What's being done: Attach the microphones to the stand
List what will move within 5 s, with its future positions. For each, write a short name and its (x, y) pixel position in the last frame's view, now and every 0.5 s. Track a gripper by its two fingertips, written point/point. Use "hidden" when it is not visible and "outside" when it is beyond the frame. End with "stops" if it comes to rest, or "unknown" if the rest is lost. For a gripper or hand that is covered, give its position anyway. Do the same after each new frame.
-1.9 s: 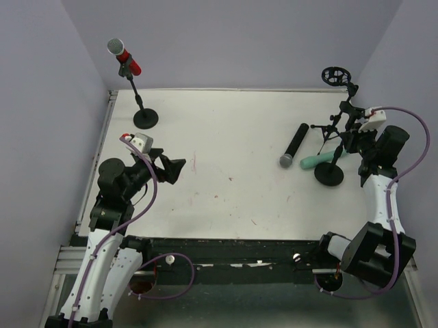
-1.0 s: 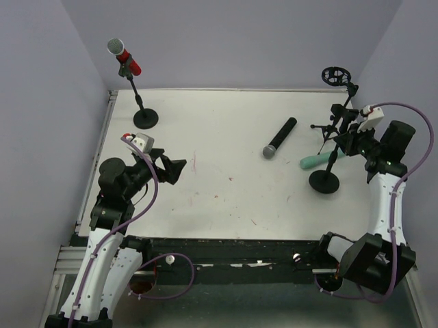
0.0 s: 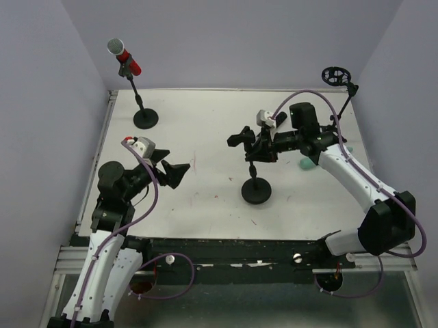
black microphone with silver head: (268, 131) (265, 129) (263, 127) (260, 126) (258, 124) (257, 123) (257, 123) (257, 123) (257, 123) (263, 128) (255, 129)
black round-base stand with clip: (253, 169) (255, 175) stops
robot's left gripper: (170, 150)/(189, 163) (174, 151)/(192, 165) (174, 150)/(192, 166) (177, 155)/(194, 166) (193, 144)/(210, 147) (229, 122)/(246, 127) (231, 127)/(248, 132) (199, 125)/(219, 131) (174, 153)/(194, 163) (172, 150)/(193, 160) (172, 149)/(193, 160)
robot's right gripper: (246, 156)/(247, 155) (250, 175)/(250, 161) (279, 167)/(284, 149) (286, 160)/(296, 147) (286, 158)/(296, 150) (288, 152)/(300, 147) (288, 152)/(300, 146) (289, 154)/(294, 134) (261, 140)/(257, 120) (256, 137)/(254, 121) (249, 141)/(248, 134)

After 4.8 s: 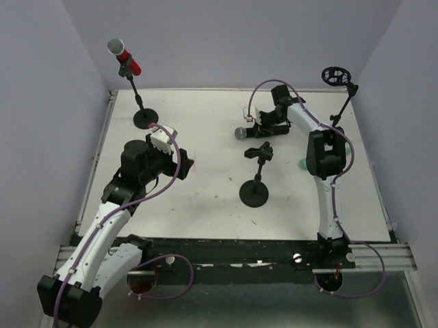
black microphone with silver head: (261, 131) (243, 125) (239, 109) (240, 111) (242, 113) (235, 110) (205, 125) (192, 149) (192, 164) stops
robot's left gripper: (172, 150)/(193, 160) (177, 145)/(196, 153) (208, 120)/(218, 121) (223, 107)/(234, 106) (230, 101)/(241, 100) (234, 97)/(240, 98) (198, 98)/(206, 104) (194, 149)/(201, 157) (194, 153)/(201, 161) stops
robot's right gripper: (254, 138)/(253, 130) (233, 129)/(237, 124) (232, 107)/(233, 104) (234, 109)/(234, 106) (236, 112)/(235, 109) (237, 115)/(235, 109) (256, 116)/(260, 98) (270, 149)/(271, 122) (270, 159)/(268, 132) (266, 160)/(263, 136) (265, 158)/(262, 142)

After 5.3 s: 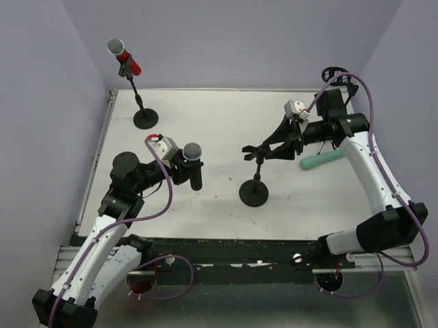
black microphone with silver head: (194, 165) (205, 156) (218, 153) (234, 146) (243, 147) (244, 150) (245, 148) (247, 147) stops
robot's left gripper: (197, 153)/(203, 162) (209, 143)/(215, 154) (220, 140)/(225, 151) (246, 131)/(251, 142) (252, 131)/(257, 141) (251, 138)/(256, 147) (252, 133)/(258, 143) (253, 132)/(259, 142) (257, 131)/(262, 141) (256, 132)/(261, 142) (242, 123)/(257, 147)
robot's right gripper: (265, 156)/(262, 144) (266, 163)/(262, 140) (264, 155)/(263, 147) (265, 155)/(263, 147) (265, 155)/(263, 147) (265, 155)/(263, 148) (265, 159)/(263, 146) (265, 155)/(264, 150) (265, 156)/(264, 149) (267, 166)/(262, 143) (266, 165)/(262, 141)

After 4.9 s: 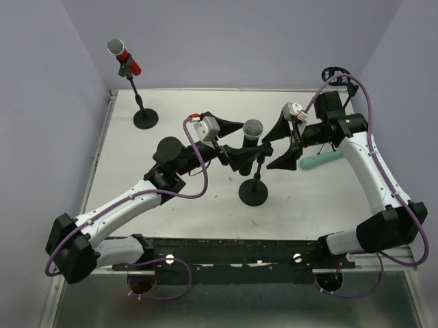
black microphone with silver head: (249, 146) (249, 146) (249, 146) (249, 146) (248, 142) (238, 118) (235, 74) (241, 58) (247, 61) stops
black round-base stand with clip: (257, 176) (257, 176) (257, 176) (257, 176) (257, 176) (253, 156) (248, 118) (249, 103) (253, 105) stops
robot's left gripper: (245, 124)/(259, 147) (216, 147)/(231, 170) (206, 169)/(220, 190) (209, 172)/(223, 191) (211, 173)/(225, 191) (205, 172)/(219, 191) (176, 155)/(198, 175) (171, 161)/(192, 179) (168, 161)/(190, 178) (164, 161)/(187, 178) (165, 151)/(188, 167)
robot's right gripper: (266, 166)/(262, 142) (268, 162)/(266, 140) (268, 168)/(265, 147) (261, 168)/(258, 153) (256, 171)/(255, 168) (250, 159)/(250, 157) (243, 97)/(244, 96) (247, 92)/(248, 91) (251, 99)/(256, 96) (253, 100)/(258, 96) (259, 117)/(264, 111)

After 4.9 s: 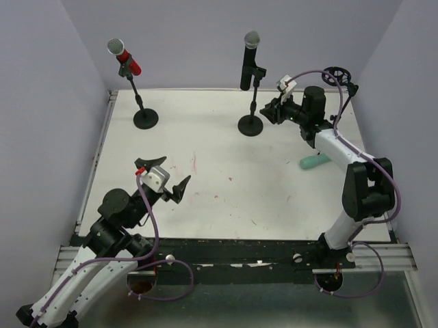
mint green microphone: (324, 158) (324, 158) (324, 158) (324, 158) (324, 158) (324, 158) (324, 164) (299, 176) (241, 168) (220, 168) (220, 169)
robot's right gripper: (259, 111)/(264, 106) (281, 143)/(285, 135) (326, 141)/(335, 138) (319, 157)/(331, 146) (324, 171)/(329, 151) (322, 169)/(324, 150) (321, 171)/(322, 160) (295, 182)/(296, 174) (232, 167)/(234, 161) (214, 173)/(218, 163) (214, 176)/(221, 158)

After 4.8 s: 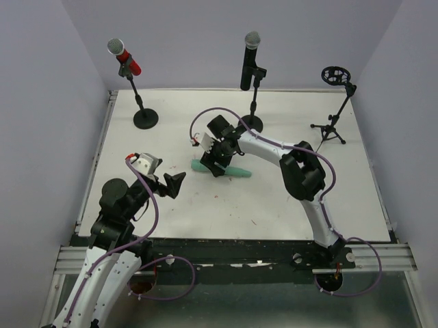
black tripod stand with ring mount: (336, 107) (336, 107) (336, 107) (336, 107) (336, 107) (326, 115) (302, 135) (282, 155) stops
robot's left gripper: (163, 160)/(185, 172) (163, 160)/(185, 172) (162, 159)/(184, 172) (162, 159)/(184, 172) (162, 159)/(184, 172) (162, 160)/(184, 172) (162, 159)/(185, 172) (163, 159)/(185, 172) (180, 170)/(196, 171) (205, 177)/(220, 162) (214, 178)/(228, 161)
robot's right gripper: (214, 176)/(220, 162) (218, 165)/(224, 145) (297, 138)/(316, 124) (332, 128)/(353, 128) (336, 107)/(350, 106) (334, 101)/(336, 101) (290, 126)/(291, 124) (279, 153)/(280, 149) (282, 164)/(287, 145) (296, 159)/(304, 141) (297, 159)/(306, 140)

